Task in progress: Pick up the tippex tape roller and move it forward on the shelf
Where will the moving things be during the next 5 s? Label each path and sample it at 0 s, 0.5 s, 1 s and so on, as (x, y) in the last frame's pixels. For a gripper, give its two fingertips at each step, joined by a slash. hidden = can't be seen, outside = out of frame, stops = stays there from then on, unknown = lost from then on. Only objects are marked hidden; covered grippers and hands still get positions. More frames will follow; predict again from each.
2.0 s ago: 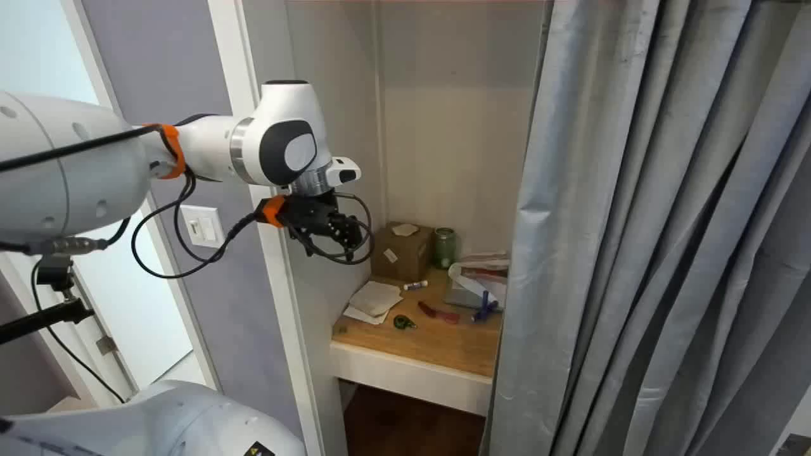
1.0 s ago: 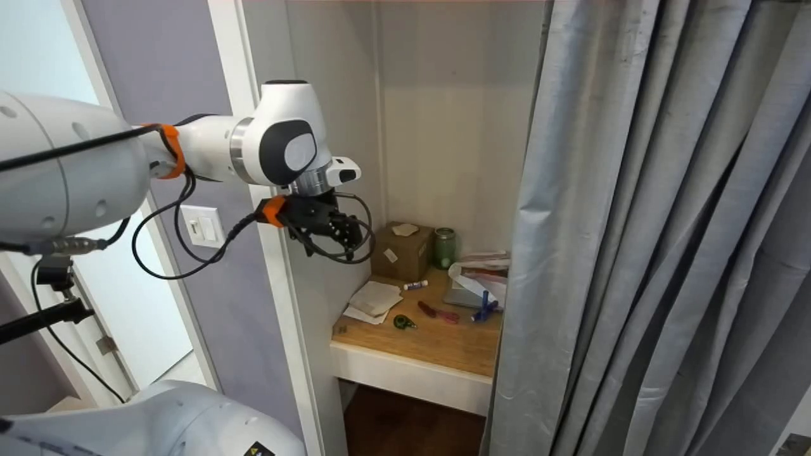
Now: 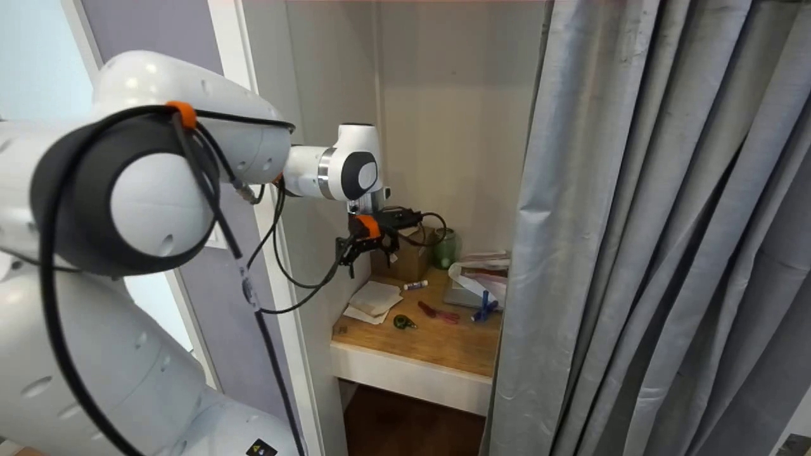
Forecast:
gripper: (388, 267)/(355, 276) (394, 281)/(367, 294) (393, 281)/(370, 295) (403, 293)/(391, 313) (393, 299)/(389, 321) (395, 298)/(393, 320) (403, 300)/(404, 322) (405, 306)/(409, 327) stops

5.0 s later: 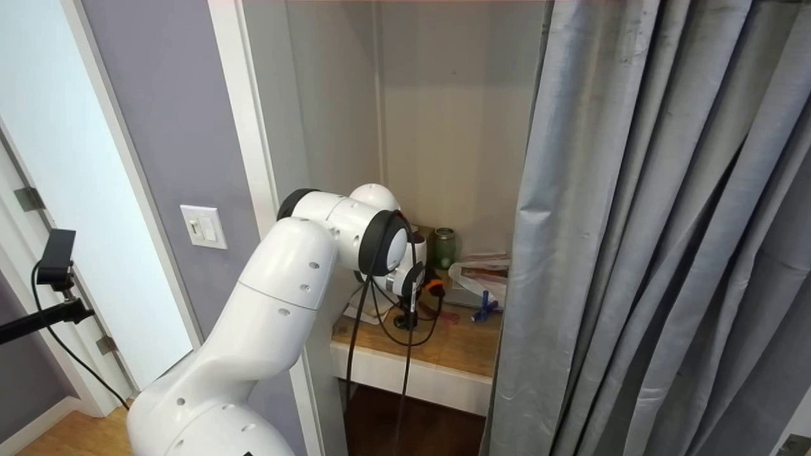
green tippex tape roller: (403, 323) (403, 323) (402, 320) (404, 305) (406, 289) (412, 279) (426, 280) (439, 282) (448, 285) (451, 292) (451, 294)
gripper: (404, 308)/(410, 328) (404, 314)/(409, 328) (403, 313)/(407, 324) (410, 282)/(412, 293) (415, 265)/(416, 277) (419, 264)/(420, 276) (437, 266)/(435, 277) (449, 273)/(445, 284) (457, 280)/(452, 291) stops

